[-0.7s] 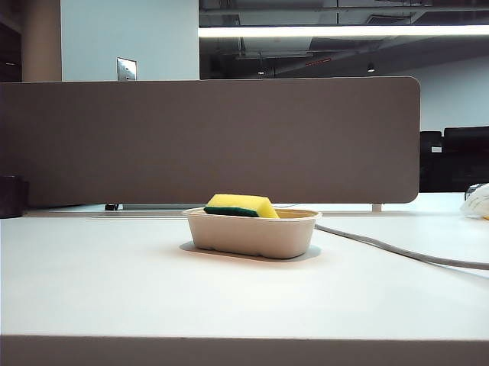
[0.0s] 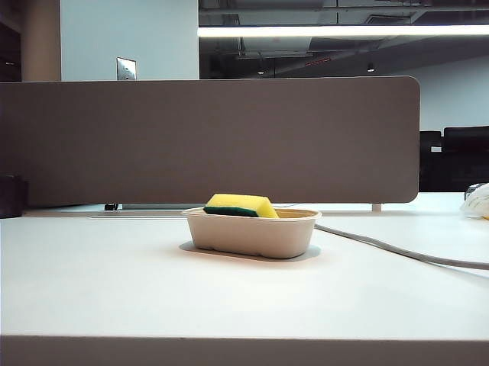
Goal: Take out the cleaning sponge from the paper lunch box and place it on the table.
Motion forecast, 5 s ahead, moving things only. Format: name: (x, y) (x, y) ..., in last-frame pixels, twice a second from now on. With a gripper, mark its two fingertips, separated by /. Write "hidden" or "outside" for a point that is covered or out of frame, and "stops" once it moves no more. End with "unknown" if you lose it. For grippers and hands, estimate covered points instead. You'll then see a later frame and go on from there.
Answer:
yellow and green sponge: (241, 210) (241, 210) (241, 210) (241, 210) (251, 188) (320, 197) (379, 229) (378, 254) (384, 262) stops
robot's right gripper: outside outside (281, 26)/(328, 65) (224, 184)/(267, 198) (245, 205)/(248, 206) (318, 134)/(322, 134) (354, 218)/(365, 217) (323, 237)/(381, 237) (366, 61)/(372, 64) outside outside

